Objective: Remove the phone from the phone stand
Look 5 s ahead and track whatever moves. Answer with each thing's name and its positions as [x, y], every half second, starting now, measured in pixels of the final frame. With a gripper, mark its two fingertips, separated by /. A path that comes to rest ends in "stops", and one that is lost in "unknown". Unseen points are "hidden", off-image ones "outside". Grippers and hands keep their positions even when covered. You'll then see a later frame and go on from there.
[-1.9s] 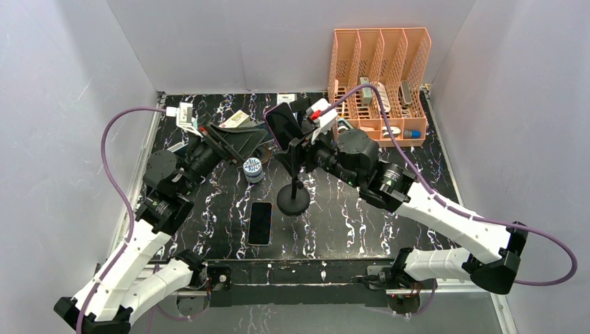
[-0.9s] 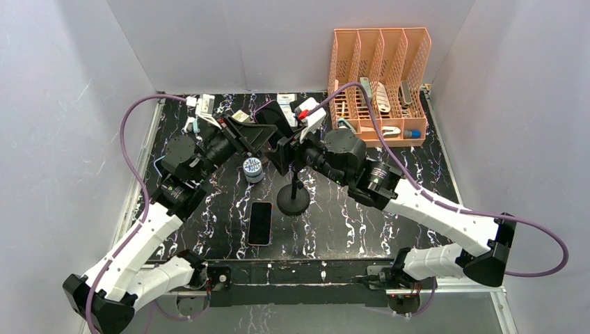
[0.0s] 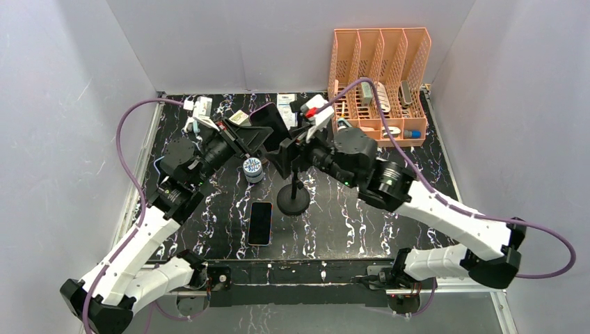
purple-edged phone: [270, 126] [255, 158] [246, 184] [250, 197] [252, 200] [253, 201] [253, 203] [255, 205] [256, 206] [271, 203] [278, 201]
black round-base phone stand: [295, 186] [295, 186] [295, 186] [295, 186] [295, 185] [301, 176] [310, 158] [311, 151] stops
robot's left gripper: [270, 127]/[271, 127] [239, 138]/[241, 138] [244, 184]/[246, 185] [246, 190]/[249, 190] [248, 192]/[250, 192] [249, 193]/[251, 193] [249, 196]/[252, 196] [252, 197]/[254, 197] [253, 198]/[255, 198] [269, 195]/[271, 196] [276, 192]/[277, 193]
robot's right gripper: [266, 152]/[290, 133] [309, 157]/[329, 145] [309, 164]/[324, 159] [310, 163]/[323, 160] [314, 158]/[316, 158] [316, 148]/[316, 148] [329, 128]/[329, 128] [331, 122]/[331, 122] [318, 128]/[342, 124] [311, 182]/[322, 170] [299, 202]/[301, 195]

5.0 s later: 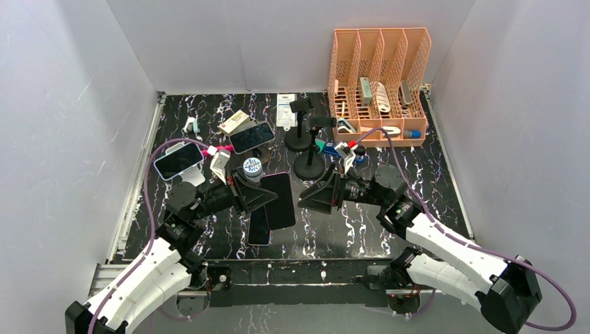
purple-edged phone: [278, 201] [279, 199] [279, 202] [281, 206] [286, 211] [290, 216] [291, 220] [288, 221] stops
robot's left gripper: [277, 192]/[277, 193] [278, 190]/[278, 192] [277, 193]/[277, 194] [262, 185]/[272, 191] [227, 177]/[249, 176] [225, 178]/[247, 181] [228, 180]/[249, 184] stops
robot's right gripper: [298, 202]/[300, 195] [283, 209]/[284, 204] [279, 208]/[279, 208] [289, 212]/[289, 212] [308, 221]/[309, 220] [295, 220]/[295, 220] [289, 224]/[289, 224] [284, 223]/[285, 224] [283, 222]/[290, 226] [293, 224]/[301, 228] [294, 225]/[301, 228]

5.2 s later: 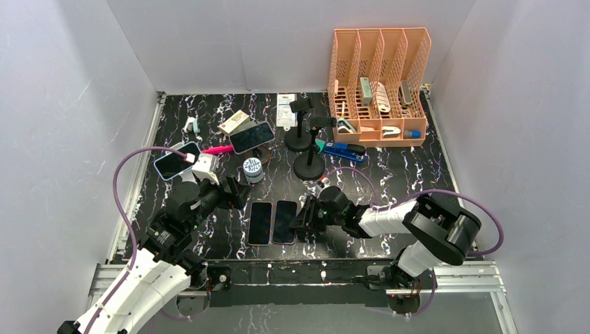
robot's left gripper: [230, 181]/[251, 185] [230, 181]/[251, 185] [230, 181]/[251, 185] [227, 182]/[249, 185] [223, 178]/[246, 176] [227, 162]/[246, 153] [228, 156]/[241, 145] [228, 148]/[241, 137] [219, 138]/[235, 128] [226, 139]/[241, 130] [230, 147]/[242, 137]
robot's right gripper: [290, 225]/[296, 227] [287, 224]/[293, 226] [290, 217]/[297, 218] [290, 212]/[297, 213] [306, 211]/[313, 209] [313, 216]/[320, 213] [312, 225]/[319, 219] stops

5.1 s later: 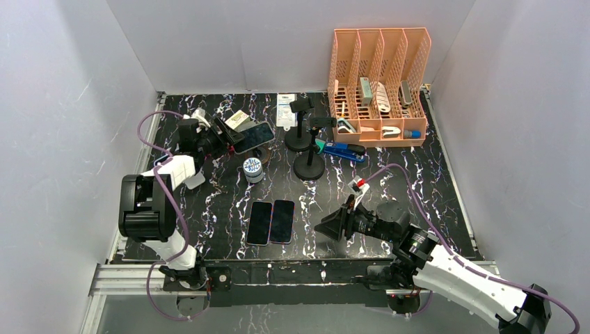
black phone in clear case: [252, 137] [252, 137] [252, 137] [253, 137] [254, 136] [251, 132] [248, 124] [251, 127] [263, 157] [275, 188] [284, 207]
robot's left gripper: [231, 146]/[243, 136] [239, 148]/[246, 140] [236, 144]/[239, 141] [236, 144]/[240, 139] [239, 140]/[240, 138] [238, 137]/[239, 135] [234, 127]/[235, 125] [232, 127]/[233, 125] [243, 152]/[245, 151] [258, 181]/[260, 181] [267, 200]/[268, 201]
robot's right gripper: [315, 226]/[321, 220] [315, 226]/[321, 220] [314, 226]/[321, 220] [314, 226]/[321, 220] [314, 226]/[321, 220] [313, 226]/[320, 220] [313, 226]/[320, 220] [315, 219]/[322, 213] [319, 211]/[328, 206] [317, 209]/[330, 202] [310, 210]/[323, 195]

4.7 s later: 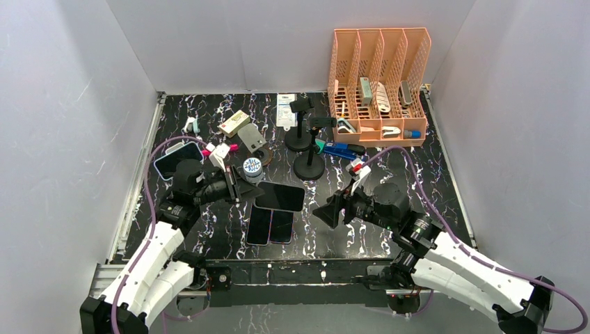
black phone in clear case: [279, 197] [288, 214] [292, 224] [293, 229] [294, 234] [294, 234] [293, 233] [297, 217] [298, 197] stops
robot's left gripper: [262, 191]/[264, 191] [273, 207]/[275, 207] [277, 214]/[278, 216] [278, 220]/[278, 222] [278, 222]/[278, 225] [278, 222]/[278, 225] [278, 219]/[278, 224] [265, 191]/[269, 203] [276, 185]/[277, 191] [287, 189]/[287, 193] [293, 193]/[293, 194]
robot's right gripper: [313, 210]/[326, 200] [304, 216]/[315, 199] [298, 228]/[304, 210] [295, 233]/[299, 217] [290, 232]/[293, 219] [288, 233]/[289, 224] [288, 229]/[288, 228] [295, 210]/[295, 208] [298, 190]/[299, 189] [297, 184]/[297, 183] [298, 185]/[299, 185]

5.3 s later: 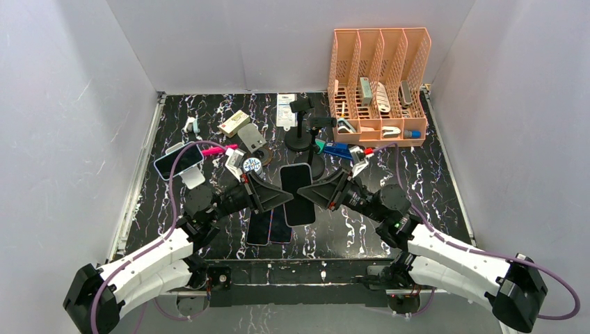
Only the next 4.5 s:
black phone in clear case: [297, 195] [298, 200] [298, 204] [298, 209] [312, 213] [324, 217] [317, 220] [314, 222] [311, 222] [309, 222]
robot's left gripper: [294, 194]/[294, 194] [293, 199]/[293, 200] [294, 204]/[294, 206] [294, 206]/[293, 207] [287, 198]/[293, 206] [257, 181]/[277, 188] [249, 168]/[272, 179] [245, 169]/[267, 181] [248, 172]/[270, 184] [249, 173]/[271, 185]
robot's right gripper: [298, 189]/[299, 187] [299, 206]/[300, 203] [298, 207]/[298, 203] [298, 207]/[298, 206] [309, 214]/[309, 213] [329, 215]/[330, 215] [318, 223]/[320, 223] [314, 219]/[316, 219] [311, 218]/[312, 219] [309, 218]/[310, 219]

